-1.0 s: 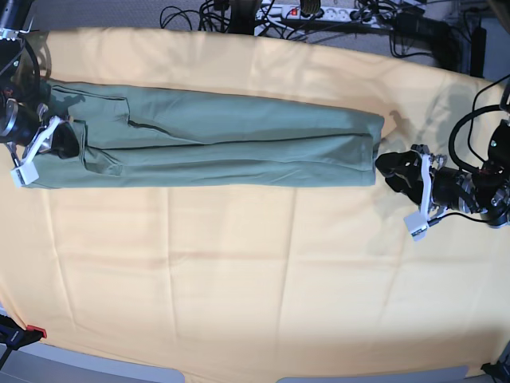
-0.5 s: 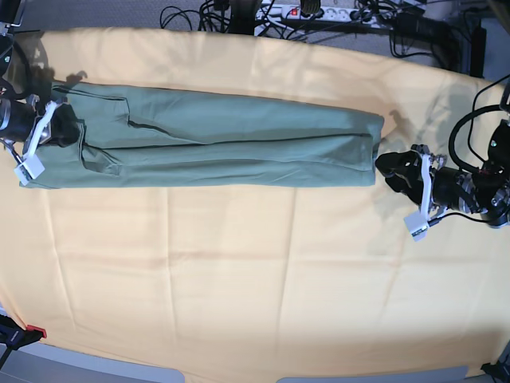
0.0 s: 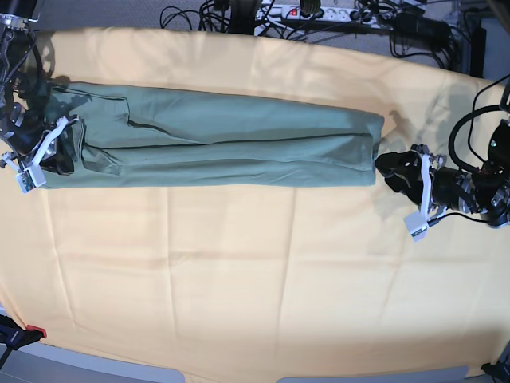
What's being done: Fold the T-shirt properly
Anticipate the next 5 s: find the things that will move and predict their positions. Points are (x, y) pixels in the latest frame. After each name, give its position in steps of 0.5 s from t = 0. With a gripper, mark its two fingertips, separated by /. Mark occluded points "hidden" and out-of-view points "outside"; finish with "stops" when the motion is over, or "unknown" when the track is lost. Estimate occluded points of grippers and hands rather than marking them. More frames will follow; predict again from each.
green T-shirt: (197, 141) (197, 141) (197, 141) (197, 141) (196, 142) (196, 143) (196, 143) (195, 143) (193, 143) (189, 144) (171, 144)
robot's left gripper: (386, 181)/(377, 165) (386, 181)/(377, 165) (386, 181)/(377, 165) (398, 187)/(386, 172) (444, 237)/(431, 229) (412, 170)/(400, 167) (374, 150)/(364, 147) (355, 151)/(346, 147) (356, 156)/(354, 155) (349, 164)/(348, 164) (296, 164)/(295, 163)
robot's right gripper: (71, 177)/(70, 177) (89, 175)/(88, 175) (99, 145)/(99, 146) (64, 172)/(63, 173) (59, 145)/(58, 145) (63, 147)/(62, 147) stops

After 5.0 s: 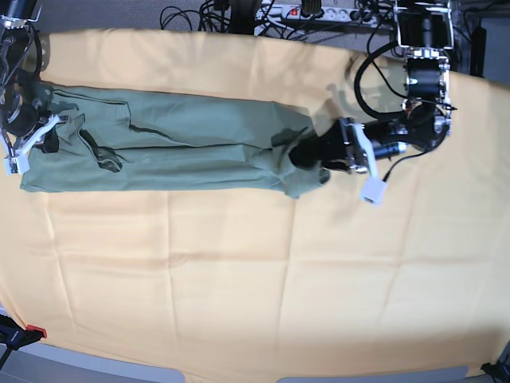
green T-shirt: (171, 144) (146, 143) (141, 142) (140, 140) stops
robot's left gripper: (296, 164)/(295, 163) (225, 159)/(225, 157) (200, 164)/(192, 151) (191, 160)/(191, 160) (241, 191)/(240, 191) (295, 203)/(295, 203) (309, 204)/(309, 204) stops
robot's right gripper: (63, 148)/(62, 148) (63, 148)/(62, 148) (65, 147)/(64, 148) (65, 147)/(64, 147) (58, 187)/(34, 188) (12, 154)/outside (40, 141)/(32, 131) (67, 135)/(61, 130) (70, 131)/(65, 127) (70, 130)/(69, 129) (67, 142)/(65, 142)

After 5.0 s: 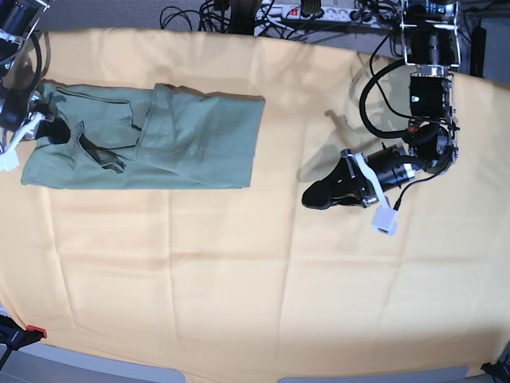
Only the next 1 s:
green T-shirt: (142, 138) (130, 148) (143, 146)
robot's right gripper: (67, 142)/(65, 142) (43, 170)/(40, 171) (108, 155)/(105, 157)

